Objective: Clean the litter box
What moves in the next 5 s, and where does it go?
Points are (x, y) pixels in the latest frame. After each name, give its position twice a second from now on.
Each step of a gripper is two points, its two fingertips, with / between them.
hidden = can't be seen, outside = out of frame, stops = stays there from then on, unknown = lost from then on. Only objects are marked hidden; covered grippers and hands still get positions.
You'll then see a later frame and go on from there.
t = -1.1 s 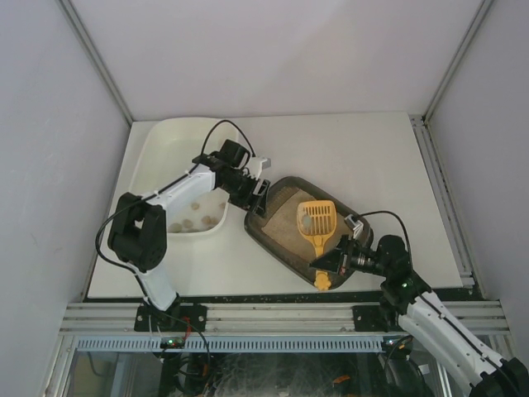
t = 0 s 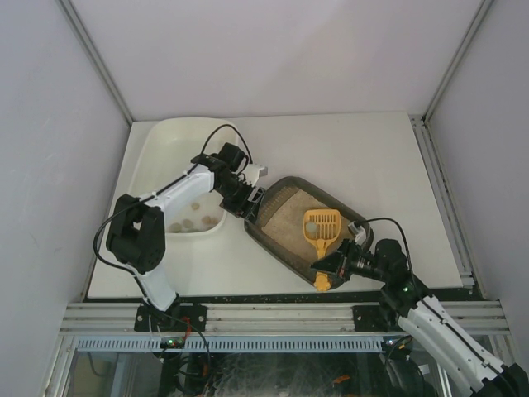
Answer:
yellow slotted litter scoop: (322, 237) (330, 231) (324, 229) (291, 208) (229, 183) (202, 189) (207, 189) (221, 181) (256, 183) (304, 208) (305, 223)
gray litter clump: (311, 227) (322, 220) (316, 218) (281, 200) (219, 178) (189, 185) hidden hidden (233, 203) stops
robot's left gripper: (241, 217)/(256, 225) (242, 216)/(257, 224) (244, 197)/(259, 206) (172, 153)/(192, 153) (125, 176)/(145, 167) (127, 178)/(145, 168) (128, 178)/(146, 168) (130, 177)/(148, 167) (136, 178)/(153, 169) (142, 178)/(156, 168) (146, 177)/(158, 167)
robot's right gripper: (310, 265)/(310, 266) (315, 259)/(315, 260) (311, 261)/(312, 262) (294, 241)/(295, 241) (218, 211)/(220, 211) (217, 220)/(219, 219) (234, 212)/(235, 210) (232, 186)/(233, 185) (287, 219)/(289, 218) (310, 248)/(311, 247) (315, 252)/(337, 241)

